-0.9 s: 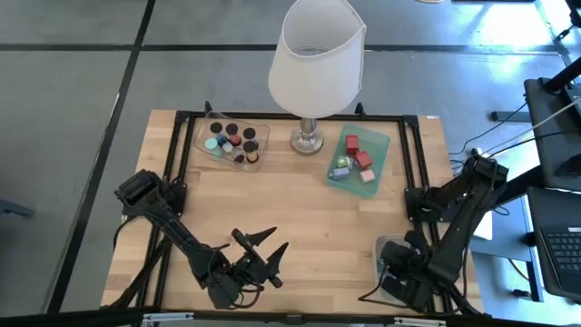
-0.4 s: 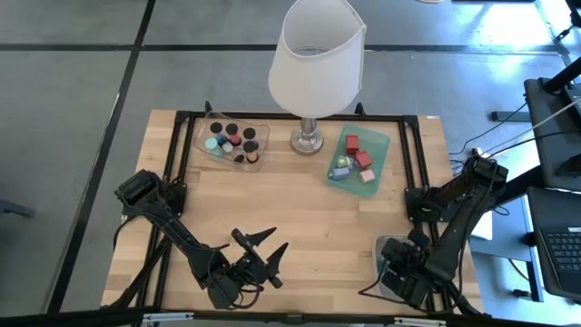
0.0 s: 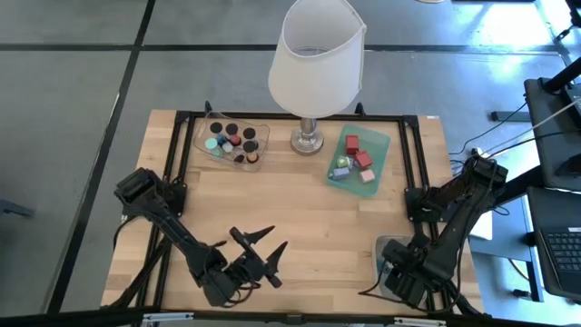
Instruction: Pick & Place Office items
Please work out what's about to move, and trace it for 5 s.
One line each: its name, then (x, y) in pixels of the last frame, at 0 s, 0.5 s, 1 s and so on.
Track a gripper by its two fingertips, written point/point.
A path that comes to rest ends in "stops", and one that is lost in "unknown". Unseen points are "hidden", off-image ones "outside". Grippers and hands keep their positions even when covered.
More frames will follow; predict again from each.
robot's left gripper: (275, 227)/(287, 241) (252, 223)/(264, 241) (213, 240)/(219, 263) (210, 244)/(215, 268) (210, 232)/(209, 252) (241, 225)/(232, 242) (228, 189)/(220, 206) (214, 182)/(205, 198) (217, 157)/(221, 171) (212, 149)/(220, 160) (212, 149)/(220, 160)
robot's right gripper: (398, 269)/(405, 257) (390, 287)/(396, 273) (372, 278)/(375, 263) (359, 264)/(361, 248) (359, 231)/(362, 214) (354, 222)/(353, 207) (367, 205)/(365, 192) (368, 205)/(366, 192) (364, 196)/(365, 183) (364, 181)/(369, 170) (365, 181)/(369, 170)

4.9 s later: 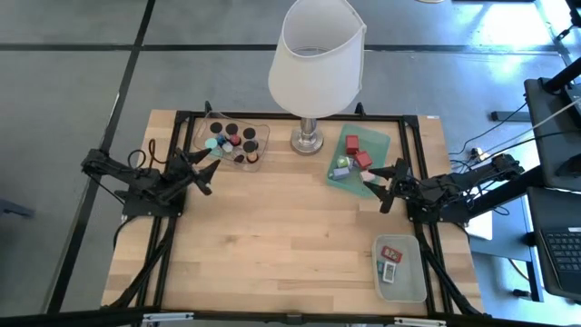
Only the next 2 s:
robot's left gripper: (212, 149)/(220, 160) (208, 144)/(217, 153) (196, 131)/(208, 137) (189, 126)/(202, 130) (189, 126)/(202, 130)
robot's right gripper: (364, 181)/(369, 170) (369, 177)/(373, 166) (371, 164)/(377, 155) (374, 155)/(382, 148) (374, 155)/(382, 148)

